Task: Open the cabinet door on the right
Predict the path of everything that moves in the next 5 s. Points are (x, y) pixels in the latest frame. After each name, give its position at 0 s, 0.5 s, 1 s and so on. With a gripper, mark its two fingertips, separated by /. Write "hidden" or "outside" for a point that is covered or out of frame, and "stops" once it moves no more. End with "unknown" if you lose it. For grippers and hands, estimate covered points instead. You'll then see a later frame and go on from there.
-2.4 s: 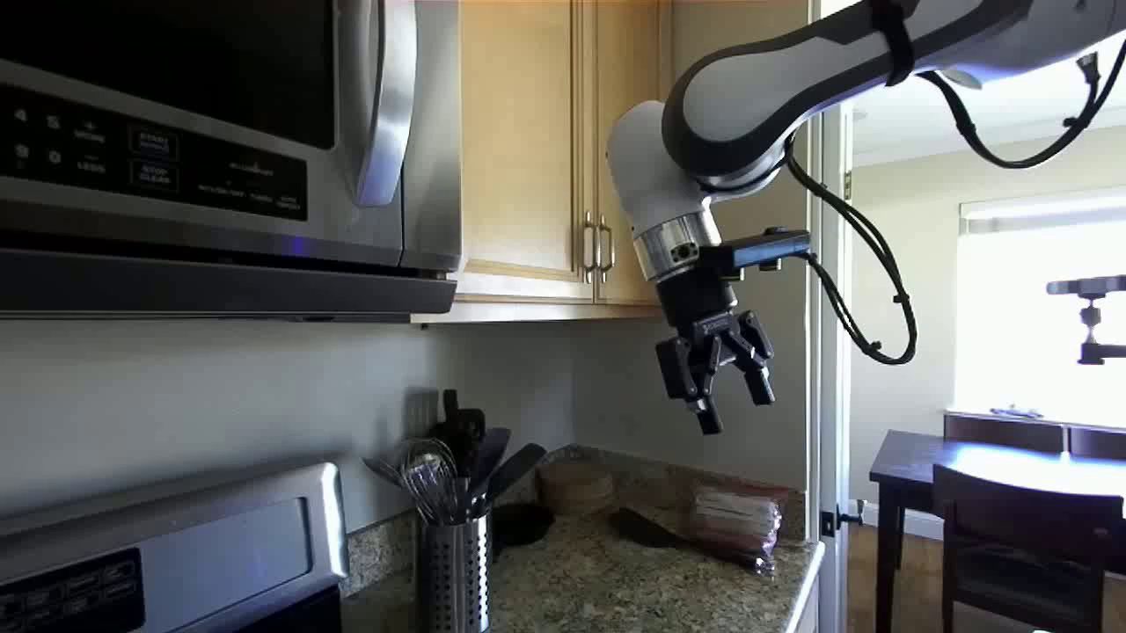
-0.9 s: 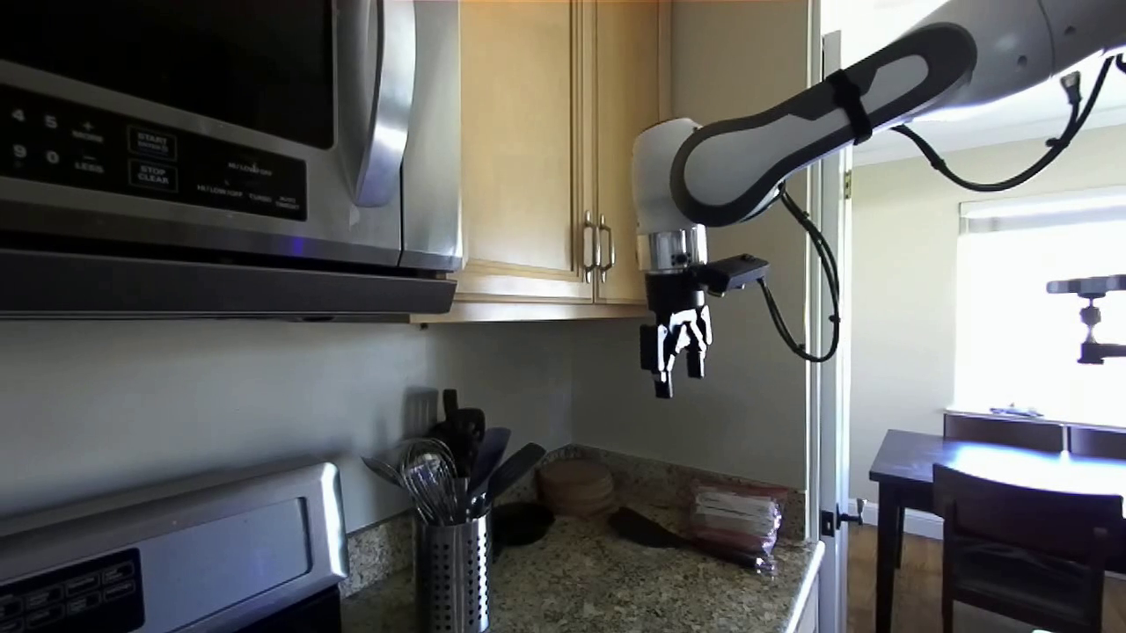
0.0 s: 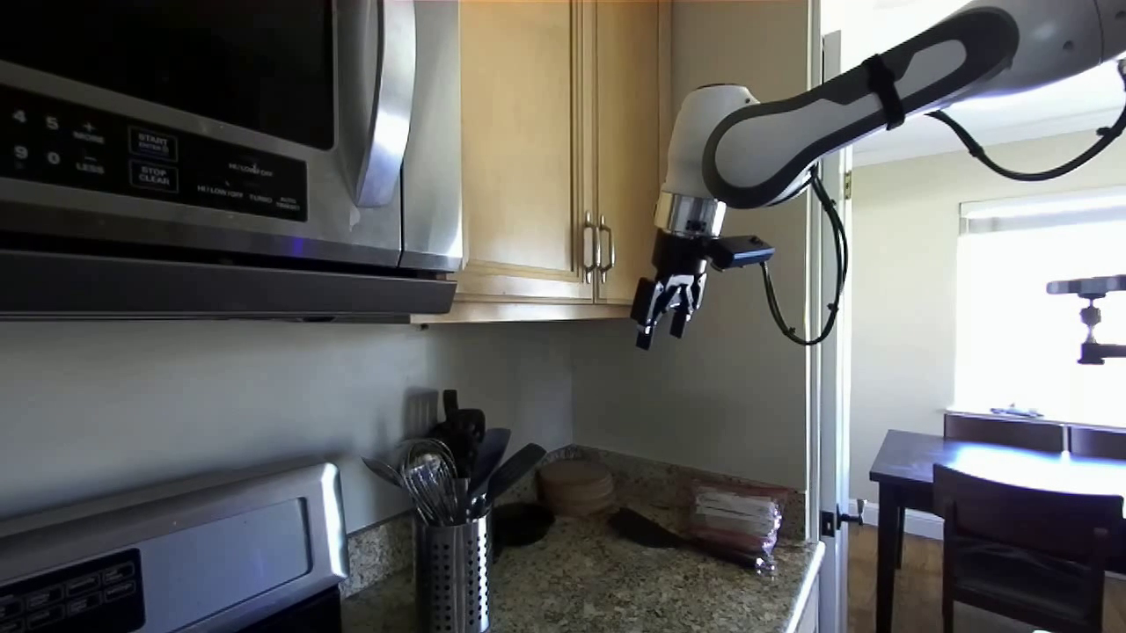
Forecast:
wooden cabinet door: (628, 151) (628, 151) (628, 151) (628, 151) (628, 151) (628, 151) (628, 151) (634, 151) (643, 151) (657, 151) (688, 151)
gripper: (673, 335)/(643, 347) (669, 319)/(637, 327) (658, 283)/(624, 284) (644, 265)/(609, 262) (631, 256)/(605, 250) (611, 255)/(602, 251) (611, 254)/(603, 252) (620, 258)/(612, 257) (641, 262)/(633, 261) (662, 260)/(654, 259) (734, 255)/(716, 255)

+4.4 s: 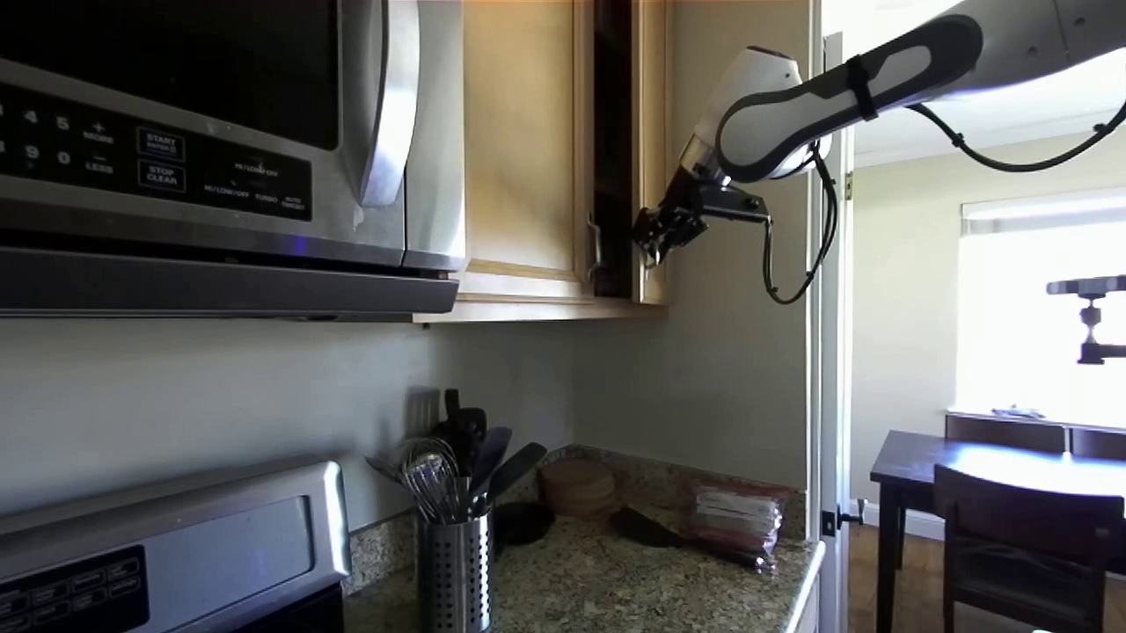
wooden cabinet door: (651, 151) (681, 151) (717, 151) (726, 151) (718, 151) (713, 151) (713, 151) (713, 151) (713, 151) (717, 151) (730, 151)
gripper: (655, 260)/(648, 260) (713, 256)/(699, 255) (819, 248)/(781, 254) (841, 249)/(796, 263) (829, 277)/(791, 300) (827, 290)/(798, 319) (796, 293)/(767, 316) (754, 275)/(719, 294) (724, 284)/(687, 300) (721, 294)/(702, 303) (739, 281)/(738, 282)

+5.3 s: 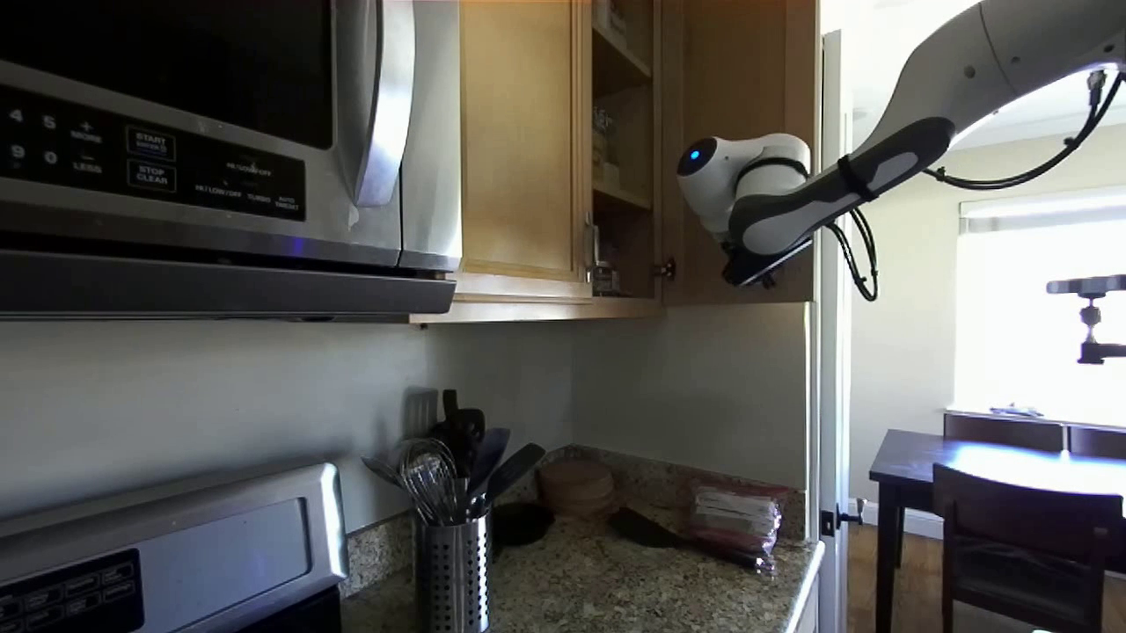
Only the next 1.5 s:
gripper: (768, 283)/(765, 285) (741, 294)/(722, 302) (717, 306)/(677, 312) (713, 310)/(671, 316)

